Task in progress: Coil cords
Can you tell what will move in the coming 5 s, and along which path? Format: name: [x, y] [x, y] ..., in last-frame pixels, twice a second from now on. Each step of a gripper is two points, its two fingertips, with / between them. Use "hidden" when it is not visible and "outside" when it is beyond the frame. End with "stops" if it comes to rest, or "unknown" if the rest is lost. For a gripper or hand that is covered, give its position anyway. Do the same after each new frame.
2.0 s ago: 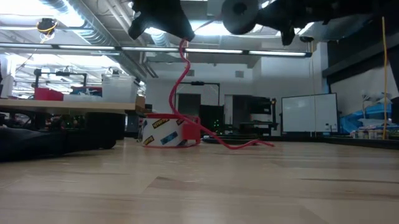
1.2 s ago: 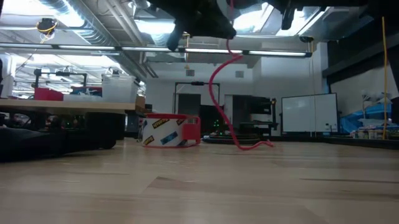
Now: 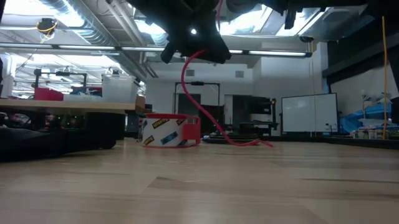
red cord: [203, 90] [199, 95] [199, 97] [197, 98] [197, 98] [195, 98] [195, 98] [195, 98] [200, 97] [211, 93] [229, 84]
dark grey spool: [242, 1] [241, 11] [250, 11] [252, 17] [252, 18] [253, 19] [253, 20] [253, 18] [245, 9] [234, 11] [226, 22]
robot's left gripper: [225, 61]/[229, 58] [223, 65]/[227, 62] [215, 73]/[220, 71] [216, 72]/[220, 70] [214, 65]/[218, 63] [205, 70]/[208, 69] [198, 76]/[202, 74] [197, 77]/[199, 76] [220, 65]/[221, 65] [240, 61]/[240, 61] [258, 36]/[258, 36]
robot's right gripper: outside [251, 11]/[251, 11] [260, 10]/[260, 10] [261, 17]/[261, 17] [261, 18]/[261, 18] [261, 19]/[262, 19] [262, 20]/[262, 20] [262, 19]/[262, 19] [255, 13]/[255, 13] [243, 11]/[243, 11] [230, 20]/[230, 20]

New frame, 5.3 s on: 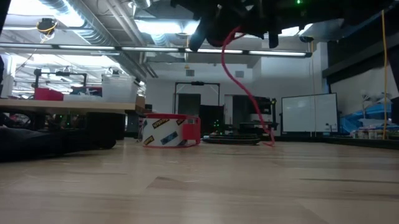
red cord: [240, 79] [236, 82] [226, 84] [217, 86] [215, 86] [217, 85] [216, 84] [228, 79] [256, 81] [267, 83] [272, 84]
dark grey spool: [222, 29] [223, 51] [234, 41] [245, 31] [248, 21] [247, 11] [256, 9] [256, 7] [240, 7] [229, 21] [224, 39]
robot's left gripper: [259, 33]/[259, 33] [254, 38]/[254, 38] [238, 42]/[238, 42] [223, 46]/[223, 46] [223, 46]/[223, 45] [212, 51]/[212, 50] [199, 55]/[200, 55] [209, 49]/[210, 49] [243, 51]/[243, 51] [254, 44]/[254, 44] [252, 48]/[252, 48]
robot's right gripper: [229, 27]/[229, 27] [231, 48]/[231, 48] [241, 62]/[241, 62] [258, 39]/[258, 39] [253, 15]/[253, 15] [254, 8]/[254, 9] [264, 8]/[264, 8] [265, 4]/[265, 5] [248, 3]/[248, 3] [235, 22]/[235, 22] [232, 34]/[232, 34]

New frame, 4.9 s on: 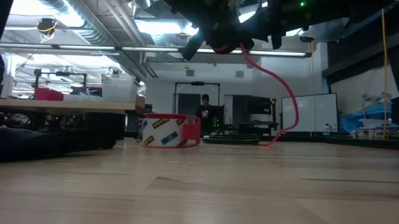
red cord: [271, 83] [273, 86] [270, 86] [271, 85] [271, 84] [272, 84] [272, 86] [277, 83] [291, 85] [287, 86] [296, 82]
dark grey spool: [223, 35] [227, 54] [226, 50] [229, 35] [236, 27] [238, 26] [239, 26] [240, 26] [236, 14] [231, 11] [237, 14]
robot's left gripper: [253, 47]/[253, 47] [252, 50]/[252, 50] [256, 46]/[257, 45] [244, 60]/[252, 51] [245, 58]/[250, 52] [243, 60]/[247, 55] [242, 60]/[243, 60] [255, 44]/[255, 44] [266, 51]/[266, 51] [260, 59]/[260, 59] [270, 43]/[270, 43]
robot's right gripper: [232, 32]/[232, 32] [235, 49]/[235, 49] [234, 45]/[235, 45] [239, 34]/[239, 34] [245, 25]/[245, 25] [248, 22]/[248, 22] [249, 23]/[249, 23] [250, 24]/[251, 24] [241, 16]/[241, 17] [240, 10]/[240, 11] [239, 12]/[239, 12]

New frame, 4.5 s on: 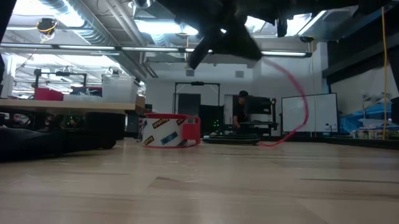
red cord: [287, 86] [296, 82] [299, 79] [292, 80] [273, 77] [262, 71] [268, 68] [268, 64] [257, 63] [248, 63] [239, 65]
dark grey spool: [231, 11] [237, 14] [239, 22] [238, 38] [241, 27] [245, 5] [244, 11] [245, 21] [247, 12] stops
robot's left gripper: [260, 59]/[260, 59] [270, 43]/[270, 43] [277, 32]/[277, 32] [273, 36]/[273, 36] [229, 39]/[229, 39] [227, 41]/[227, 41] [241, 21]/[241, 21] [229, 17]/[229, 17] [218, 18]/[218, 18] [224, 12]/[224, 12] outside
robot's right gripper: [240, 10]/[240, 11] [239, 12]/[239, 12] [240, 26]/[240, 26] [242, 35]/[242, 35] [251, 22]/[251, 22] outside [253, 6]/[253, 6] [251, 21]/[251, 21] [253, 8]/[253, 8] stops

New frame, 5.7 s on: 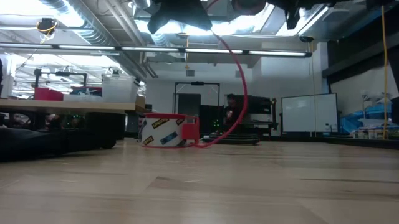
red cord: [233, 73] [238, 75] [242, 77] [260, 81] [263, 82] [260, 80] [253, 78] [250, 78] [250, 77] [252, 78] [255, 78]
dark grey spool: [249, 1] [250, 0] [253, 0] [281, 1] [285, 1] [276, 2] [273, 0] [270, 0] stops
robot's left gripper: [211, 31]/[211, 31] [212, 62]/[216, 60] [202, 58]/[205, 56] [133, 16]/[135, 15] [127, 60]/[128, 59] [189, 75]/[189, 74] [222, 60]/[229, 49] [250, 61]/[257, 56] [252, 66]/[260, 60] [255, 62]/[263, 56] [258, 61]/[266, 53]
robot's right gripper: outside outside outside outside [295, 0]/[294, 1] [283, 2]/[283, 2] outside outside outside stops

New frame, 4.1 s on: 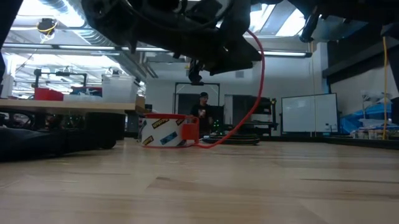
red cord: [250, 77] [253, 78] [255, 78] [257, 78] [254, 77] [252, 76] [256, 77] [259, 78] [269, 80] [280, 83] [282, 81]
dark grey spool: [267, 0] [267, 0] [267, 0] [266, 0] [266, 0] hidden hidden hidden hidden [259, 25] [256, 32]
robot's left gripper: [253, 65]/[261, 59] [256, 62]/[263, 55] [258, 64]/[265, 57] [259, 63]/[267, 55] [259, 58]/[267, 50] [259, 58]/[267, 50] [270, 61]/[278, 54] [273, 65]/[273, 64] [291, 52]/[291, 52] [311, 40]/[311, 40] [303, 39]/[303, 39]
robot's right gripper: outside outside outside outside outside outside outside outside [275, 0]/[275, 1] [266, 17]/[266, 17] [264, 31]/[264, 31]

